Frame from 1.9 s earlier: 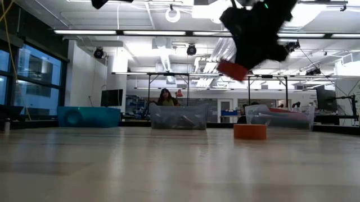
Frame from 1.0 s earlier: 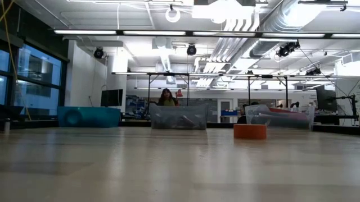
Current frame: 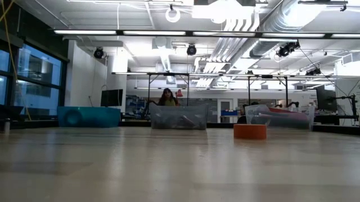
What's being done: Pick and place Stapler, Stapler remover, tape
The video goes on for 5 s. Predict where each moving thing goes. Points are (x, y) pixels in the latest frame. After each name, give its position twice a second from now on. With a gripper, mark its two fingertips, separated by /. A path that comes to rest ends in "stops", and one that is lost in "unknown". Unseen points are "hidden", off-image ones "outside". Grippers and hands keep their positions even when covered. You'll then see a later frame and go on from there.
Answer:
red tape roll: hidden hidden (148, 12) (125, 47) (111, 81) (106, 99) (105, 109) hidden hidden hidden hidden
robot's left gripper: outside outside outside (132, 46)/(133, 45) (115, 80)/(117, 80) (105, 104)/(107, 104) (107, 108)/(112, 108) (121, 89)/(125, 89) (128, 74)/(136, 69) (137, 68)/(146, 58) (146, 62)/(156, 52)
robot's right gripper: outside outside outside outside outside outside outside outside (230, 27)/(236, 36) (251, 77)/(260, 86) (258, 104)/(274, 114)

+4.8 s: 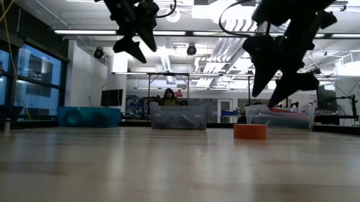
orange tape roll: (250, 132) (249, 132) (242, 131) (240, 131) (240, 131) (247, 129) (226, 90) (210, 55) (195, 20) (190, 8) (187, 5)
robot's left gripper: (145, 63)/(154, 52) (146, 63)/(156, 52) (146, 63)/(156, 52) (146, 63)/(156, 52) (146, 63)/(156, 53) (146, 63)/(156, 53) (147, 62)/(156, 51) (175, 32)/(179, 12) (186, 13)/outside (190, 2)/outside outside
robot's right gripper: (254, 96)/(268, 106) (258, 118)/(274, 127) (251, 125)/(269, 134) (241, 122)/(258, 130) (248, 134)/(264, 140) (257, 137)/(262, 139) (230, 99)/(232, 100) (201, 41)/(202, 42) (194, 19)/(195, 20) (191, 13)/(192, 14) (190, 12)/(191, 13)

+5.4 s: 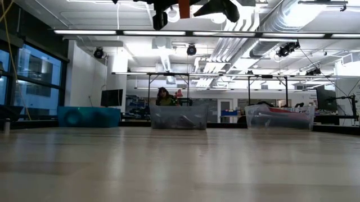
orange tape roll: (184, 6) (164, 44) (120, 70) (105, 86) (93, 93) (92, 100) (94, 109) stops
robot's left gripper: outside (173, 39)/(174, 37) (129, 72)/(131, 71) (113, 88)/(115, 88) (99, 96)/(101, 96) (97, 97)/(105, 95) (102, 88)/(112, 85) (105, 50)/(112, 43) (109, 38)/(115, 29) (117, 41)/(118, 27) (106, 52)/(106, 37)
robot's right gripper: (188, 5)/(193, 14) outside/(208, 3) outside/(210, 5) outside/(211, 7) outside/(213, 9) outside/(213, 9) (211, 3)/(216, 13) (223, 8)/(227, 15) (246, 10)/(247, 23) (267, 26)/(265, 39) (274, 31)/(271, 44)

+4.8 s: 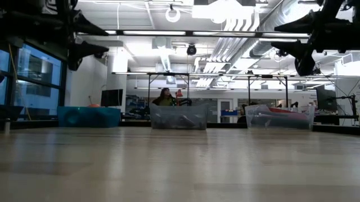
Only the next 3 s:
robot's left gripper: (110, 47)/(110, 33) (103, 59)/(102, 45) (97, 45)/(92, 30) (95, 64)/(91, 51) stops
robot's right gripper: (273, 30)/(270, 43) (275, 30)/(271, 43) (278, 22)/(274, 35) (275, 35)/(272, 45) (272, 60)/(272, 68) stops

